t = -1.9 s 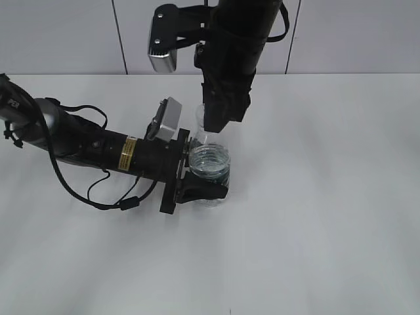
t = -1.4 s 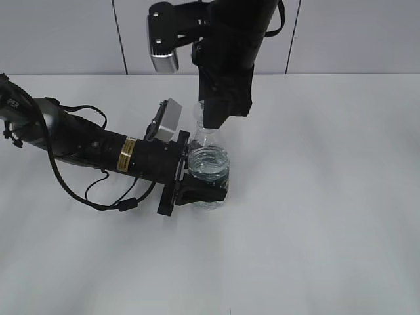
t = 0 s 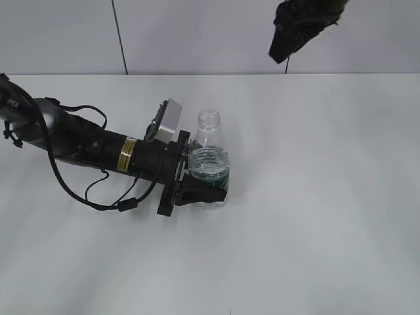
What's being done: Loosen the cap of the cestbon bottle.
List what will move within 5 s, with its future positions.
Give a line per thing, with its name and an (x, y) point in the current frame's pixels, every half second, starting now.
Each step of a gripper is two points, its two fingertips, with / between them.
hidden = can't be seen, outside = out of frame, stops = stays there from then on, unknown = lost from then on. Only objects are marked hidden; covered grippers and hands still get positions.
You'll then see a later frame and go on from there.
white and green bottle cap: (280, 54) (317, 83) (340, 107) (332, 123) (324, 146) (322, 152) (319, 152) stops
robot's right gripper: (272, 62)/(282, 52) (323, 88)/(337, 83) (329, 107)/(343, 103) (323, 127)/(338, 125) (314, 150)/(328, 149) (312, 158)/(325, 157) (306, 157)/(330, 156) (318, 114)/(346, 112) (329, 84)/(359, 81) stops

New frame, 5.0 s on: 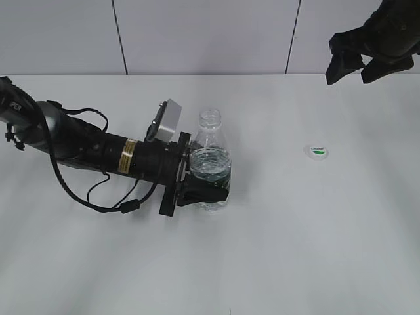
robot's left gripper: (230, 173)/(229, 193) (230, 169)/(230, 191) (229, 168)/(230, 190) (231, 152)/(232, 173) (235, 138)/(236, 160) (237, 108)/(240, 128) (227, 81)/(231, 99) (206, 46)/(213, 56) (192, 49)/(202, 57) (141, 54)/(161, 61) (67, 34)/(94, 39)
robot's right gripper: (329, 83)/(360, 80) (330, 83)/(360, 80) (330, 83)/(360, 80) (332, 83)/(362, 80) (332, 83)/(362, 79) (332, 83)/(362, 80) (332, 84)/(363, 80) (335, 76)/(366, 73) (338, 70)/(370, 66) stops

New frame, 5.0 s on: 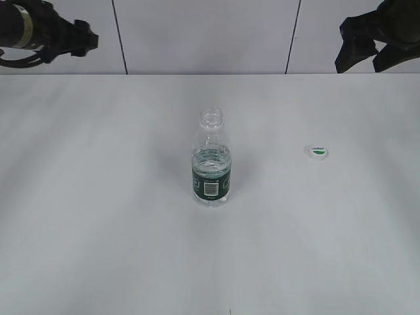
robot's left gripper: (76, 36)/(102, 42) (11, 45)/(40, 45) (23, 60)/(51, 61) (19, 50)/(48, 51) (19, 52)/(48, 53) (19, 52)/(48, 53) (20, 52)/(48, 52) stops
robot's right gripper: (339, 71)/(371, 68) (342, 57)/(374, 54) (346, 71)/(378, 69) (359, 75)/(393, 74) outside outside outside stops

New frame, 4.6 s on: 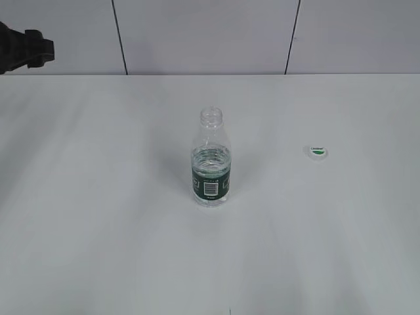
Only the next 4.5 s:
robot's left gripper: (23, 52)/(52, 51) (19, 52)/(48, 51) (22, 49)/(51, 46) (25, 53)/(57, 55) (6, 81)/(41, 83) outside outside outside stops

